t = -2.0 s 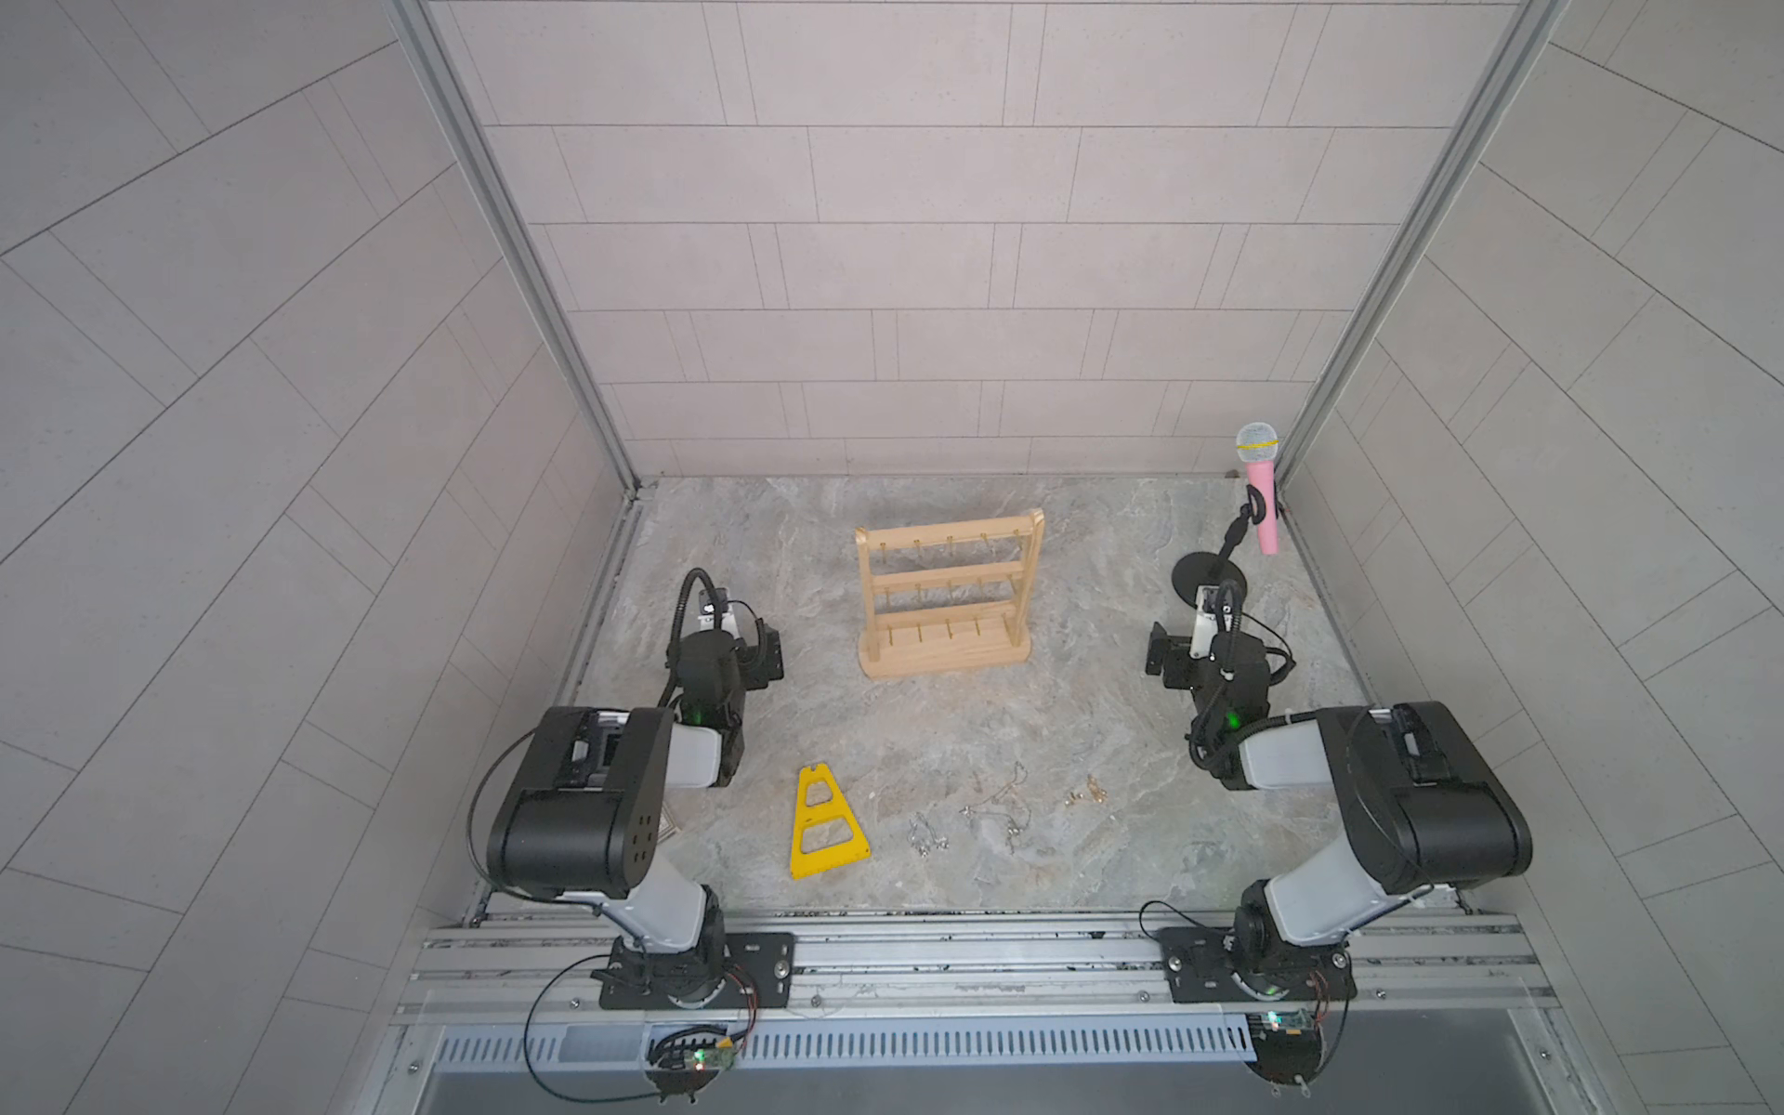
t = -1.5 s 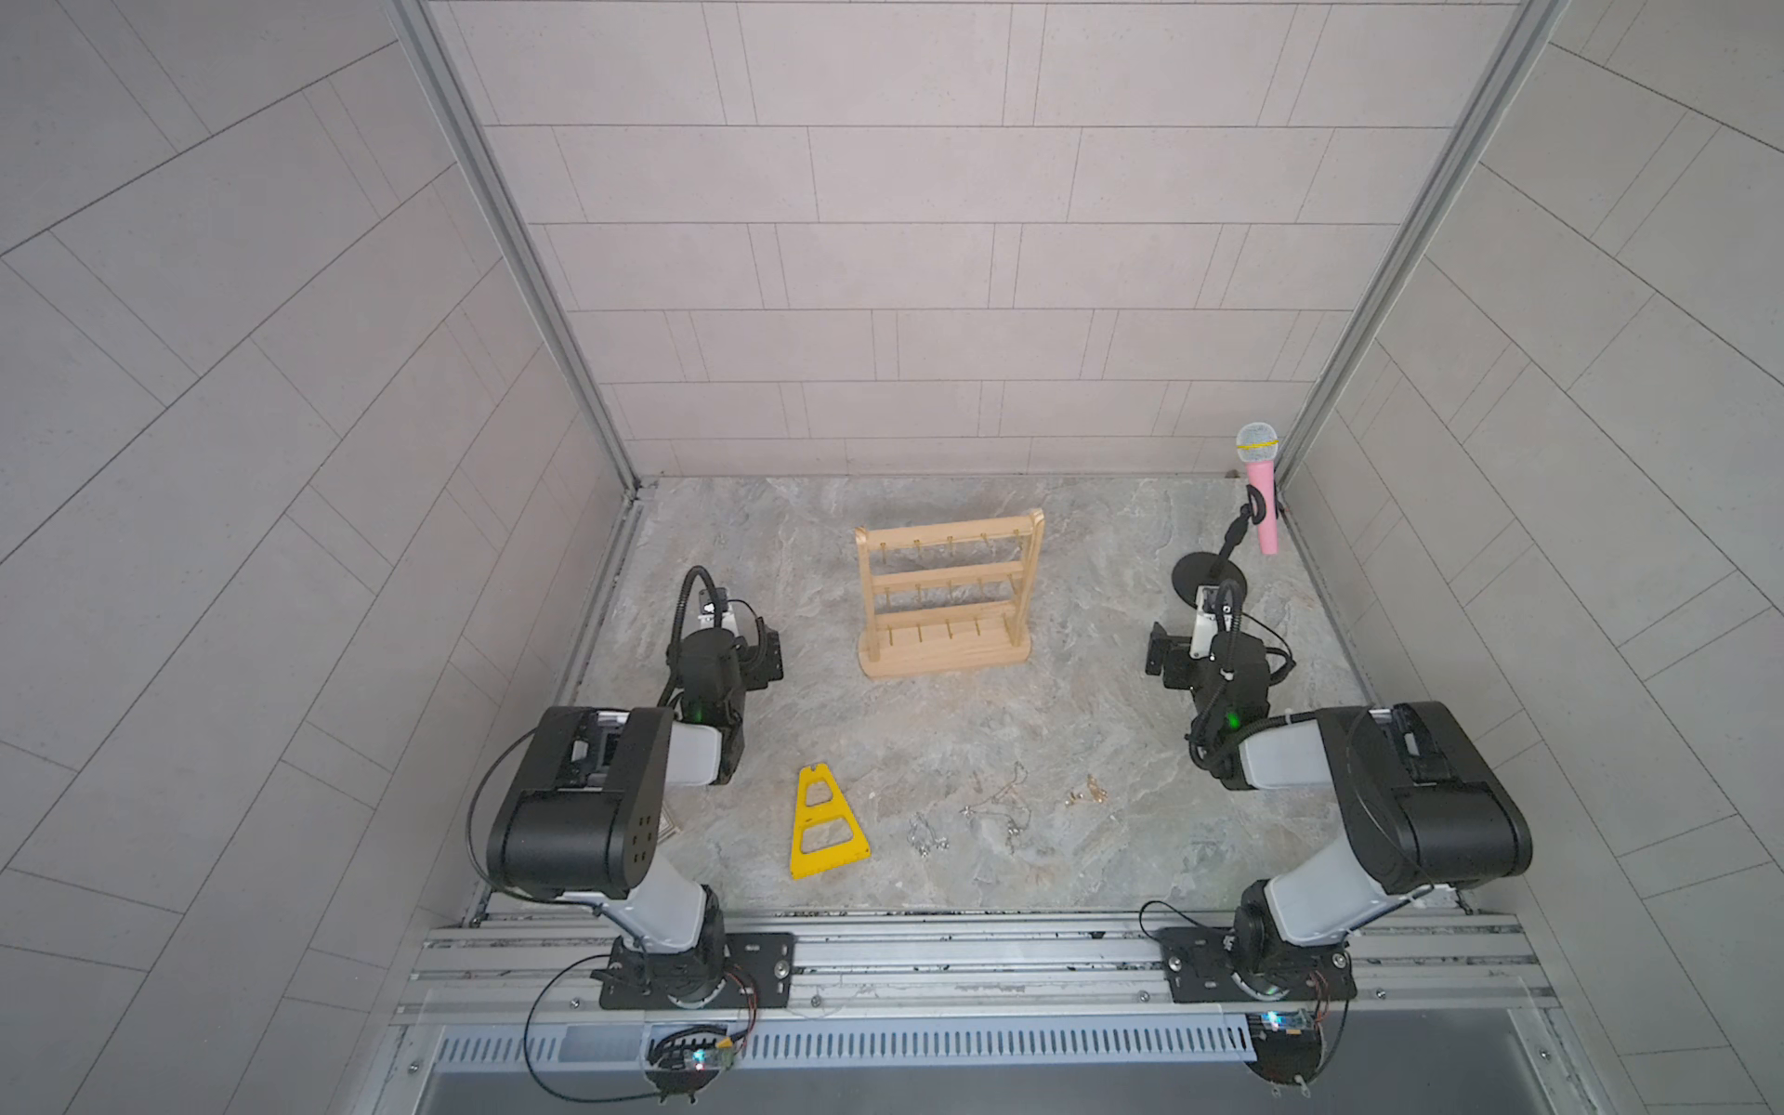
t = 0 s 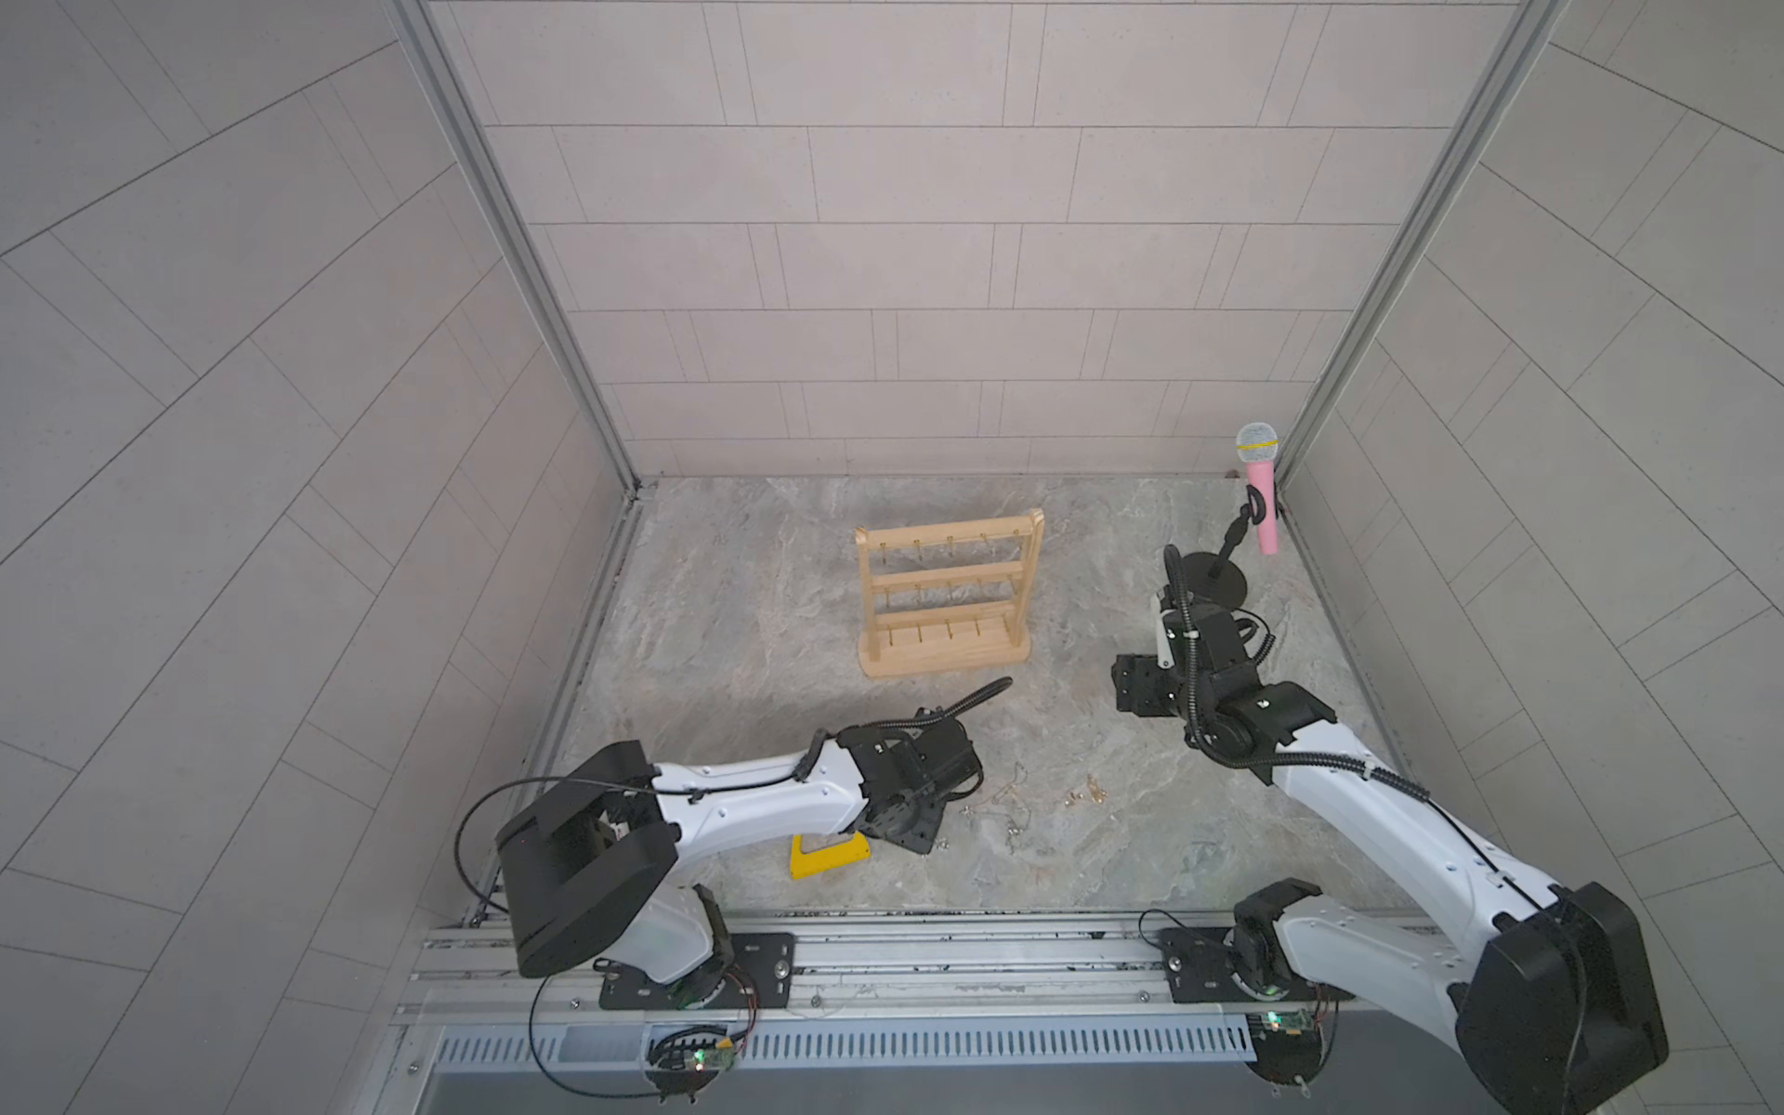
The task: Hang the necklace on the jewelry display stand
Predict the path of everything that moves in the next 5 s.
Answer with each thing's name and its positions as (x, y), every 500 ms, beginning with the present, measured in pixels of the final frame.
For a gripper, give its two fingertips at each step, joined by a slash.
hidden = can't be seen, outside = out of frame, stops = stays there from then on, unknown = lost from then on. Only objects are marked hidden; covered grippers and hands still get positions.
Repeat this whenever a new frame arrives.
thin silver necklace: hidden hidden hidden hidden hidden (927, 821) (926, 814) hidden hidden hidden (911, 772)
left gripper: (909, 833)/(926, 839) (916, 835)/(929, 839) (923, 836)/(932, 839) (922, 826)/(930, 829) (920, 810)/(927, 813) (920, 791)/(926, 794) (921, 776)/(926, 779) (922, 771)/(928, 774) (919, 765)/(925, 768) (916, 755)/(921, 757) (910, 737)/(913, 739)
right gripper: (1121, 658)/(1112, 677) (1119, 660)/(1111, 679) (1118, 662)/(1110, 680) (1108, 670)/(1099, 687) (1070, 702)/(1048, 728) (1000, 739)/(969, 779) (933, 756)/(914, 796) (919, 764)/(908, 782) (914, 763)/(906, 776) (910, 757)/(906, 765) (904, 737)/(903, 743)

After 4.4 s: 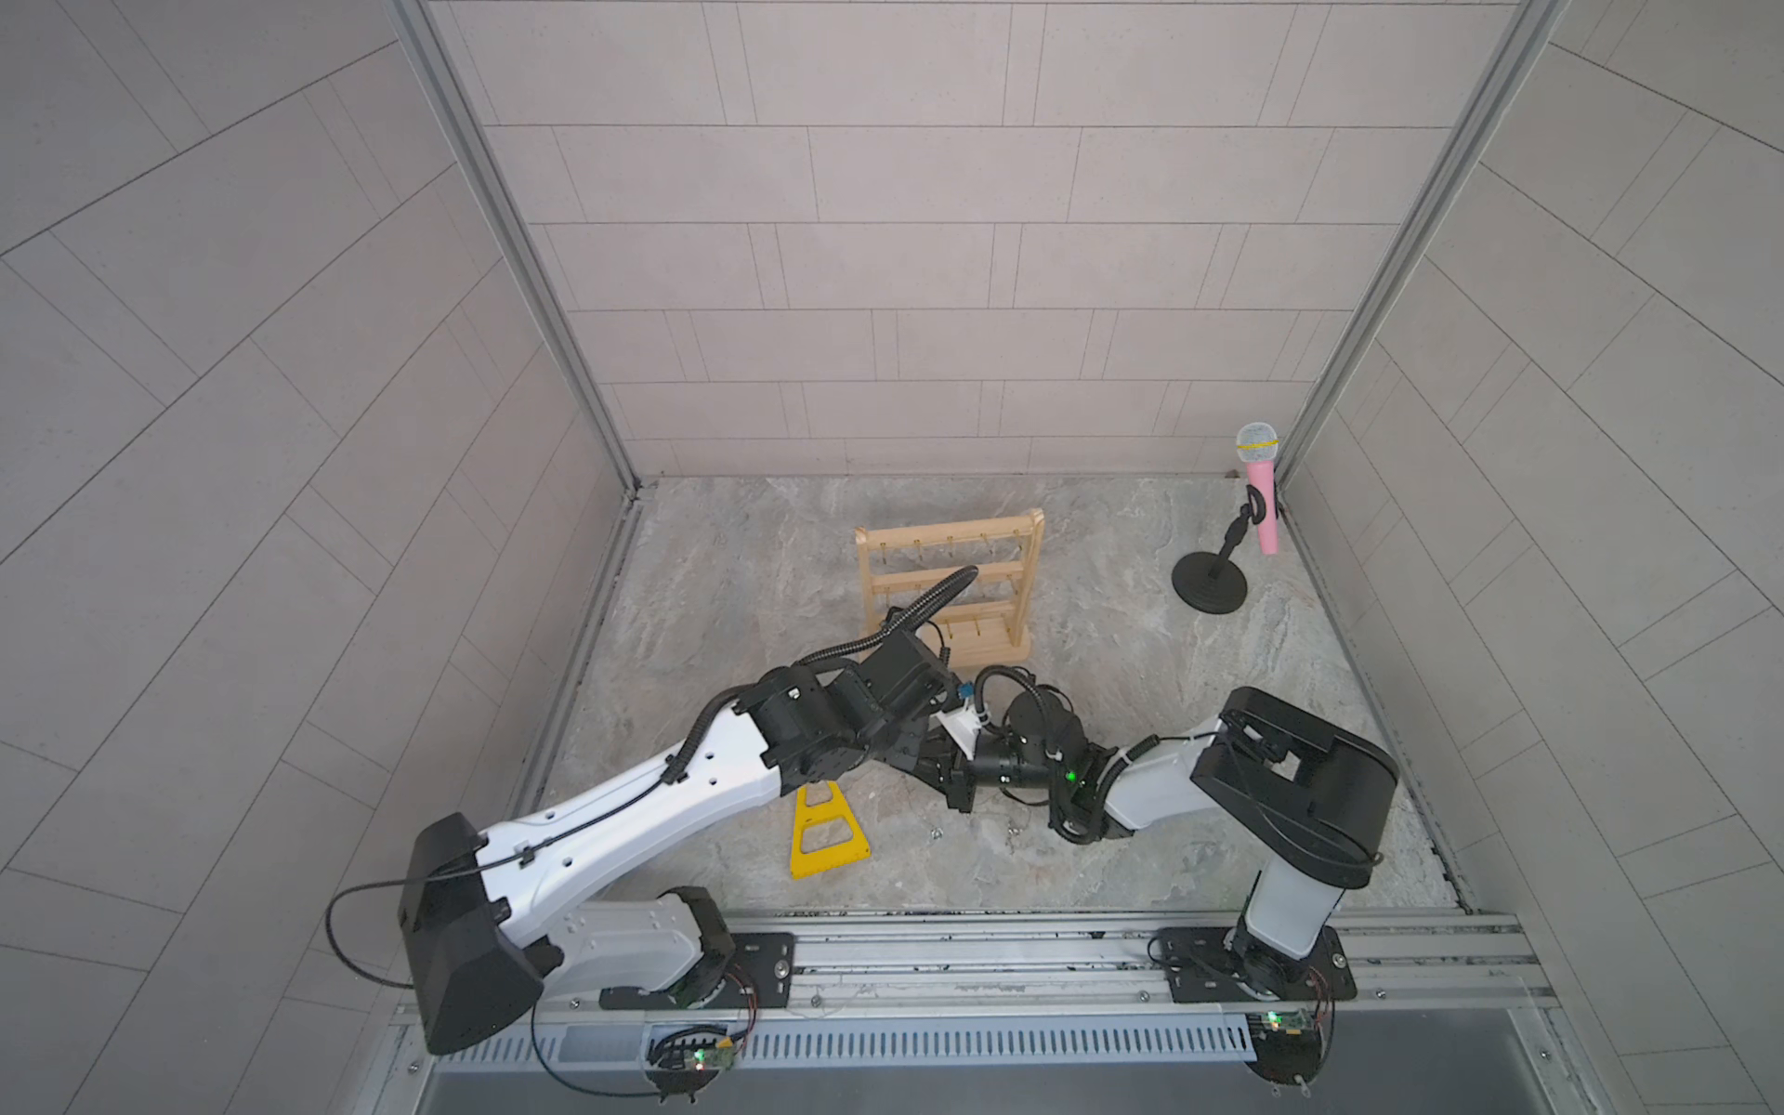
thin silver necklace: hidden (911, 772) (900, 747) (908, 721) (923, 712) (930, 706) (931, 702) (924, 695) stops
left gripper: (917, 758)/(923, 761) (911, 740)/(915, 743) (891, 693)/(894, 695) (895, 686)/(897, 691) (915, 680)/(918, 685) (931, 673)/(932, 678) (936, 668)/(939, 674) (932, 657)/(935, 663) (924, 651)/(927, 656) (918, 649)/(920, 654) (909, 639)/(912, 642)
right gripper: (911, 761)/(906, 769) (905, 741)/(904, 747) (895, 704)/(895, 710) (912, 669)/(912, 675) (924, 657)/(924, 662) (926, 651)/(926, 656) (922, 641)/(922, 647) stops

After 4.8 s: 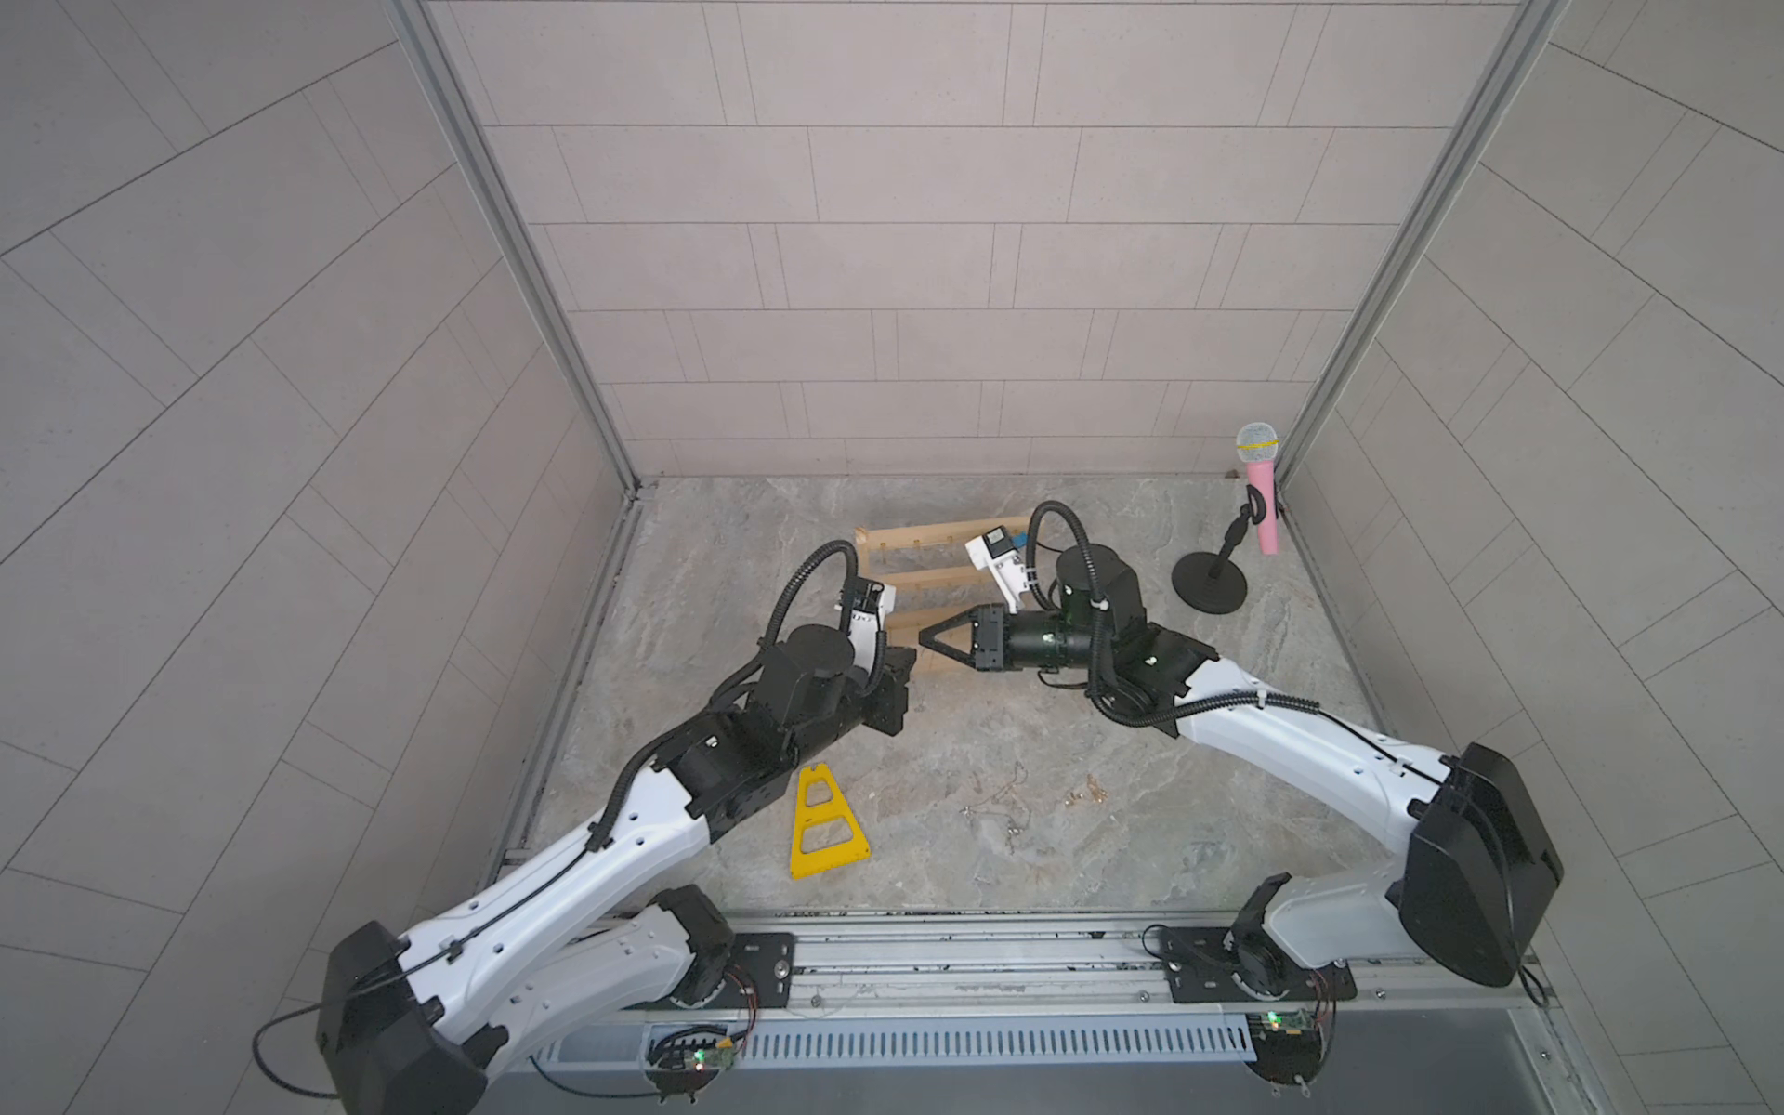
thin silver necklace: (914, 691) (910, 684) (909, 681) (906, 680) (903, 680) (897, 676) (896, 672) (895, 667) (884, 624) (874, 602) (874, 594)
left gripper: (914, 649)/(917, 652) (900, 624)/(903, 627) (898, 612)/(900, 615) (902, 617)/(905, 620) (901, 621)/(903, 624) (902, 615)/(905, 617) (895, 608)/(898, 610) (888, 601)/(891, 603) (866, 584)/(869, 586) (852, 560)/(855, 563) (854, 550)/(857, 553)
right gripper: (917, 636)/(917, 641) (917, 633)/(917, 639) (917, 639)/(917, 645) (908, 646)/(908, 651) (899, 647)/(899, 652) (890, 644)/(890, 649) (896, 643)/(896, 648) (902, 641)/(902, 647) (899, 583)/(899, 589) (886, 562)/(886, 568) (886, 555)/(886, 561)

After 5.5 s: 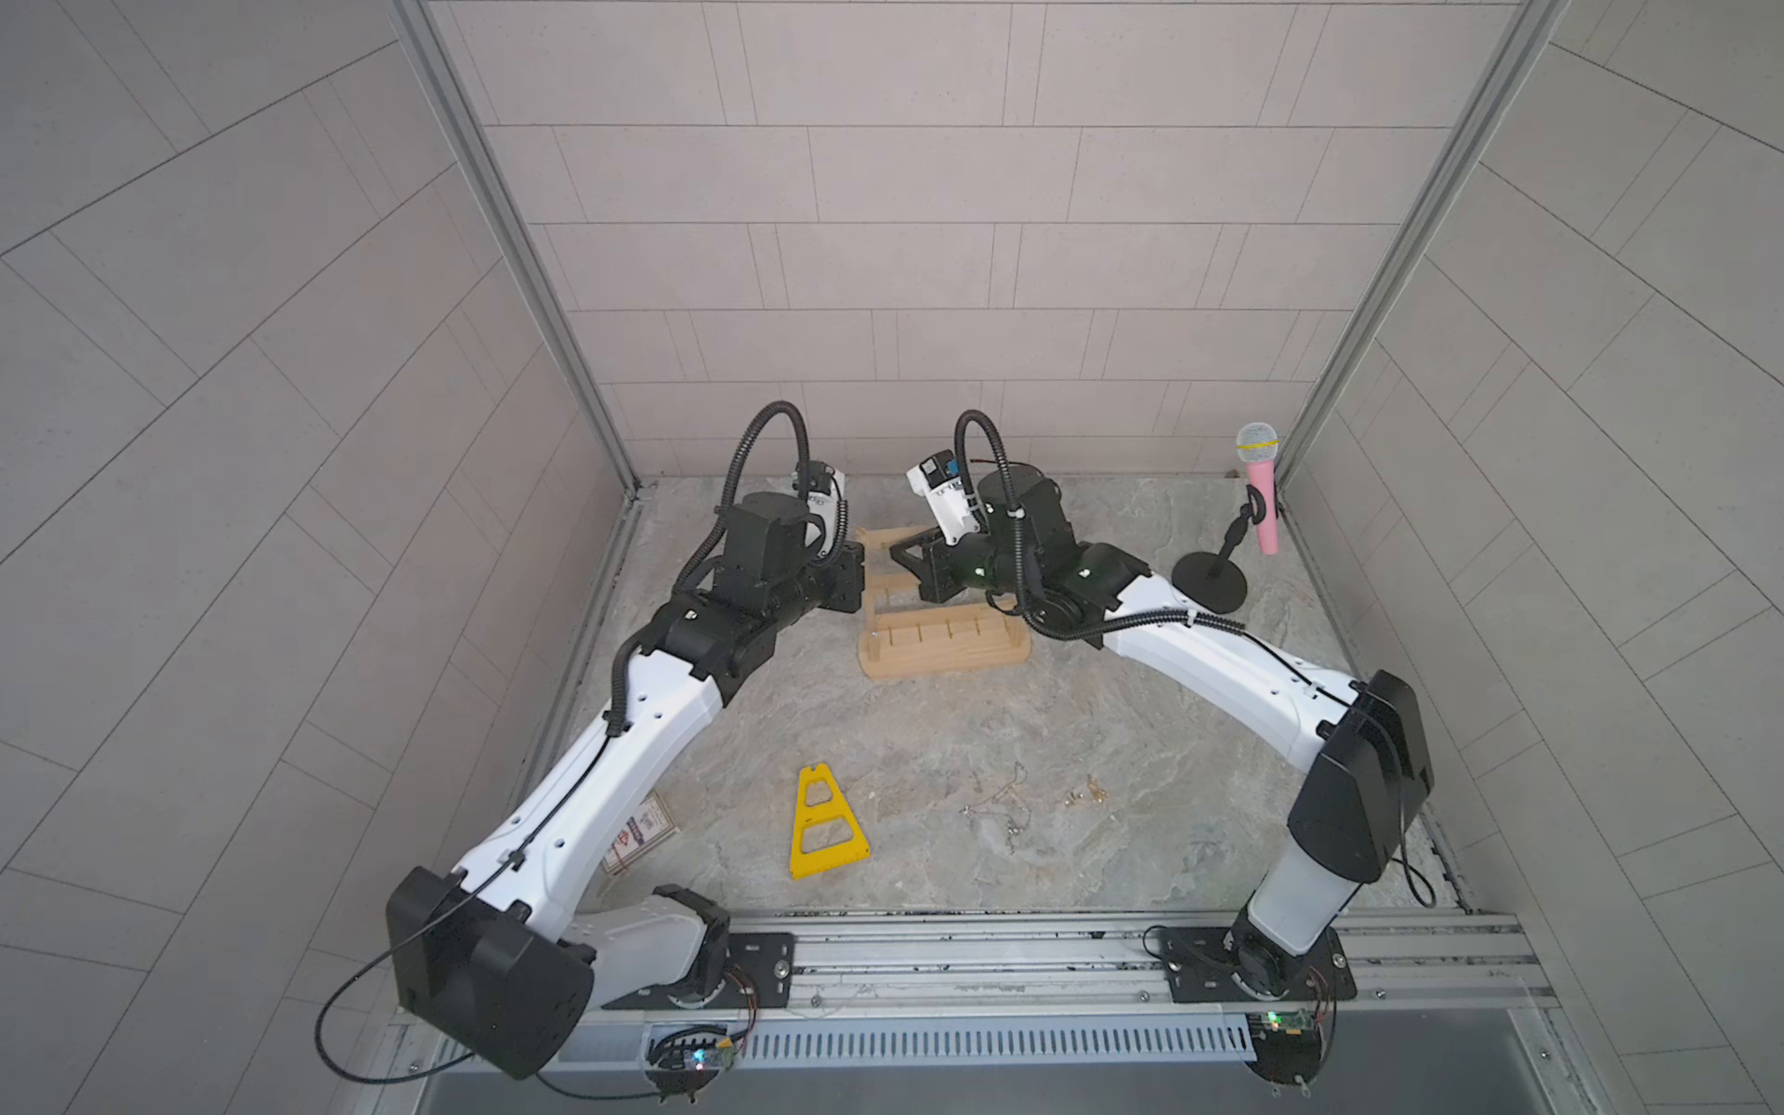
left gripper: (859, 544)/(861, 546) (864, 551)/(867, 553) (870, 557)/(873, 560) (873, 557)/(875, 560) (875, 563)/(878, 569) (880, 568)/(883, 574) (853, 582)/(857, 596) (833, 592)/(839, 613) stops
right gripper: (889, 549)/(889, 555) (893, 553)/(893, 558) (895, 557)/(895, 563) (900, 563)/(900, 569) (926, 571)/(926, 577) (938, 608)/(938, 614) (921, 628)/(920, 634) (902, 633)/(899, 638) stops

